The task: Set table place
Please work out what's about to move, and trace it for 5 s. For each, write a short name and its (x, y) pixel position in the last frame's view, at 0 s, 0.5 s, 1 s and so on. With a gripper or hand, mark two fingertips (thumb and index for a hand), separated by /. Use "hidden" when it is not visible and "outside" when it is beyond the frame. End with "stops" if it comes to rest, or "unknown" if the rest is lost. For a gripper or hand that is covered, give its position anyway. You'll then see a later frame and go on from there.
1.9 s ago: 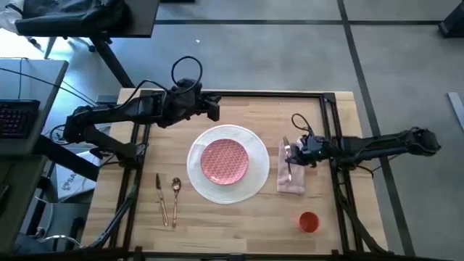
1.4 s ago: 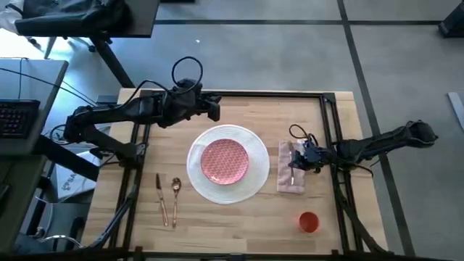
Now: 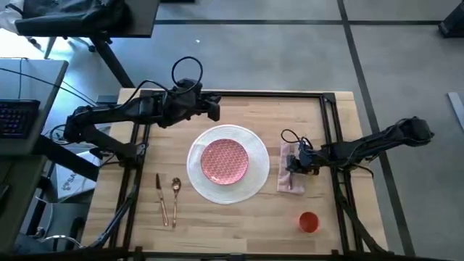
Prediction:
metal spoon: (175, 201) (175, 201) (175, 201) (175, 201) (176, 201) (176, 202) (178, 188) (180, 174) (182, 160) (178, 159) (175, 158)
left gripper: (218, 120)/(215, 120) (212, 135)/(207, 136) (202, 162)/(194, 163) (188, 193)/(178, 195) (180, 199)/(173, 202) (179, 201)/(175, 202) (181, 186)/(176, 187) (182, 172)/(178, 173) (183, 157)/(180, 158) (180, 158)/(176, 159) (177, 159)/(173, 159)
right gripper: (286, 168)/(291, 170) (287, 160)/(292, 168) (287, 151)/(292, 162) (286, 141)/(292, 152) (285, 137)/(293, 147) (284, 136)/(292, 146) (283, 136)/(292, 146) (282, 136)/(291, 145) (281, 136)/(291, 145) stops

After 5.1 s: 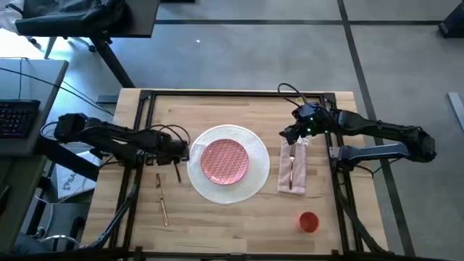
metal spoon: (174, 158) (175, 158) (179, 159) (183, 161) stops
metal table knife: (162, 199) (162, 199) (162, 199) (162, 199) (162, 199) (162, 199) (162, 199) (162, 199) (165, 194) (172, 178) (178, 162)
left gripper: (176, 159)/(172, 159) (177, 159)/(173, 160) (181, 161)/(176, 162) (185, 163)/(181, 164) (188, 164)/(180, 165) (182, 177)/(172, 178) (174, 185)/(165, 186) (166, 192)/(159, 192) (167, 188)/(162, 188) (173, 173)/(169, 173) (180, 158)/(176, 159)

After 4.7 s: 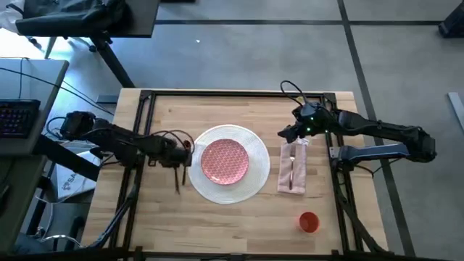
metal table knife: (175, 169) (180, 157) stops
red plastic cup: (308, 222) (308, 222) (308, 222) (308, 222) (308, 222) (306, 223) (302, 228) (300, 235) (299, 239) (299, 239) (299, 232)
left gripper: (177, 165)/(173, 165) (182, 154)/(178, 154) (189, 155)/(185, 155) (196, 155)/(192, 156) (201, 156)/(196, 158) (200, 157)/(195, 159) (200, 157)/(195, 159) (200, 157)/(195, 159) (200, 158)/(195, 159) stops
right gripper: (278, 134)/(289, 143) (277, 135)/(289, 143) (288, 156)/(297, 165) (299, 177)/(305, 186) (306, 203)/(312, 212) (308, 216)/(319, 222) (306, 210)/(319, 214) (306, 195)/(324, 198) (307, 214)/(324, 220) (305, 240)/(315, 246) (302, 237)/(309, 240)

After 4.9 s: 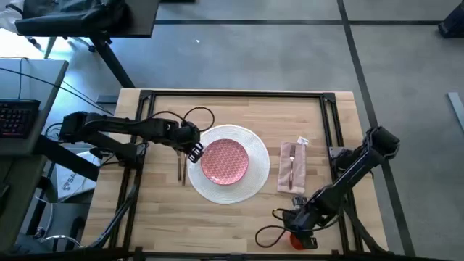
red plastic cup: (299, 240) (299, 202) (283, 141) (281, 130) (281, 124) stops
left gripper: (198, 161)/(194, 162) (198, 161)/(194, 162) (199, 159)/(194, 160) (200, 159)/(195, 160) (200, 158)/(196, 159) (195, 148)/(191, 149) (163, 116)/(158, 127) (160, 117)/(154, 130) (170, 122)/(162, 134) (182, 125)/(171, 138) (184, 129)/(172, 142)
right gripper: (303, 244)/(310, 248) (300, 207)/(307, 210) (281, 139)/(286, 144) (277, 127)/(284, 131) (276, 117)/(284, 123) (292, 102)/(298, 112) (313, 109)/(322, 122) (304, 117)/(319, 130) (299, 118)/(314, 132) (298, 118)/(310, 133) (297, 119)/(310, 133)

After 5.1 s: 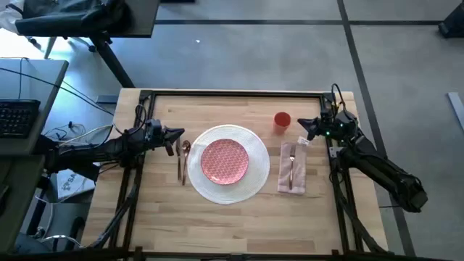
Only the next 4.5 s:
left gripper: (184, 130)/(172, 142) (184, 130)/(172, 142) (184, 130)/(172, 142) (184, 130)/(172, 142) (186, 134)/(175, 143) (187, 141)/(181, 144) stops
right gripper: (297, 120)/(310, 133) (296, 128)/(310, 141) (294, 134)/(308, 147) (293, 138)/(307, 150) stops
human hand: outside outside outside outside outside outside outside (0, 205)/(7, 200) (0, 194)/(2, 185) (0, 194)/(3, 185)

